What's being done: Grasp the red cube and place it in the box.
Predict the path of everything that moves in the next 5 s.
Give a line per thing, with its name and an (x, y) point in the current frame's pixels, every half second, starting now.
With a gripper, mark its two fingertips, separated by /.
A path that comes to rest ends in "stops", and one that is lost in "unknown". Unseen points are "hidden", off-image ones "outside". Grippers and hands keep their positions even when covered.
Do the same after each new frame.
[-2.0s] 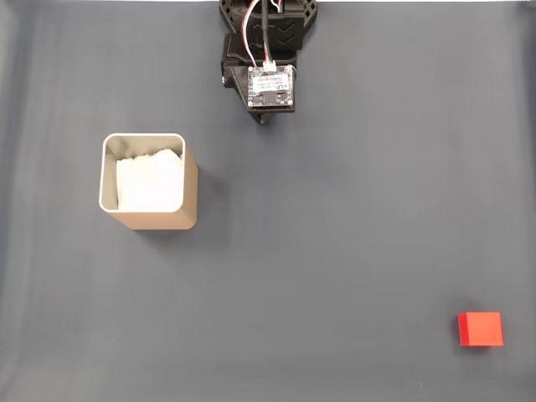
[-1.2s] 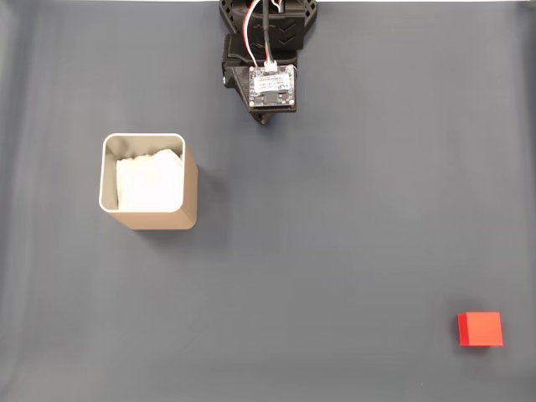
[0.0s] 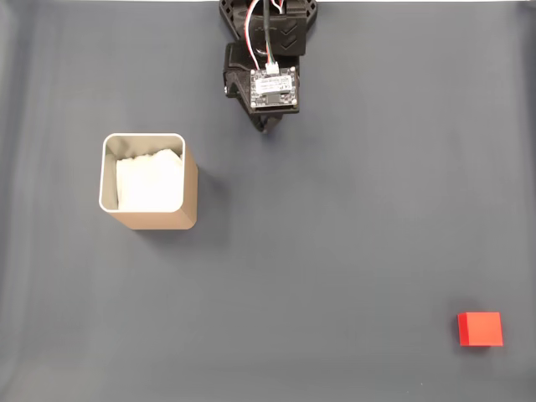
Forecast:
black gripper: (260, 131)/(265, 132) (265, 163)/(271, 164) (284, 173)/(292, 173) (340, 187)/(349, 187) (396, 202)/(405, 201) (436, 221)/(453, 218) (423, 252)/(468, 242) (439, 277)/(483, 264) (456, 302)/(497, 286) (459, 318)/(500, 302) (458, 330)/(499, 312)

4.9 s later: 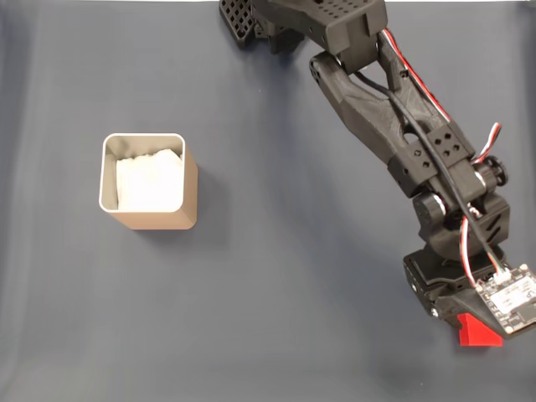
red cube: (480, 329) (480, 329) (480, 329) (480, 329) (480, 329) (480, 329) (479, 330) (477, 332) (478, 334) (481, 335) (473, 313)
black gripper: (459, 329)/(500, 312) (453, 335)/(497, 316) (448, 337)/(493, 318) (448, 338)/(494, 319) (451, 339)/(497, 318) (452, 339)/(497, 319) (452, 339)/(495, 321) (453, 340)/(495, 323) (455, 340)/(493, 324) (458, 339)/(494, 325) (449, 316)/(486, 302)

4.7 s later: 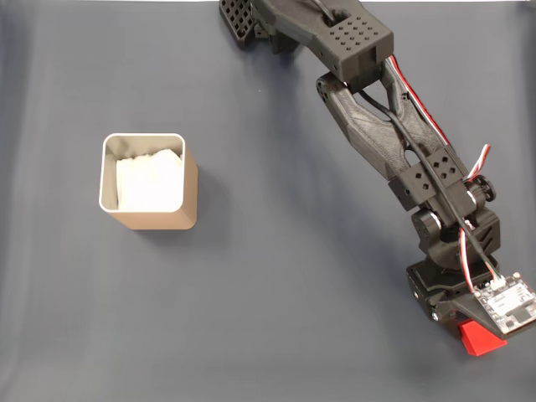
red cube: (482, 336) (466, 298) (451, 259) (435, 221) (363, 207) (291, 192) (223, 176) (162, 157) (127, 150) stops
black gripper: (460, 339)/(495, 325) (441, 301)/(480, 286) (423, 263)/(465, 248) (405, 225)/(450, 209) (337, 207)/(383, 202) (269, 189)/(317, 194) (205, 168)/(253, 184) (148, 142)/(193, 171) (119, 132)/(158, 166) stops

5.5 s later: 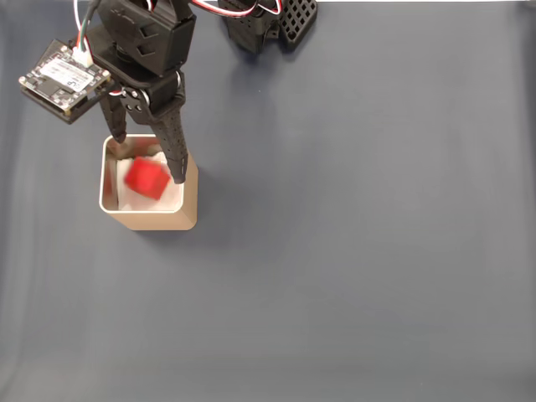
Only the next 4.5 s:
black gripper: (120, 142)/(179, 183) (118, 144)/(178, 185) (116, 148)/(163, 180) (114, 154)/(127, 164) (183, 164)/(191, 168) (253, 155)/(260, 156) (268, 144)/(274, 145) (269, 133)/(274, 134) (270, 124)/(274, 125) (271, 123)/(275, 124)

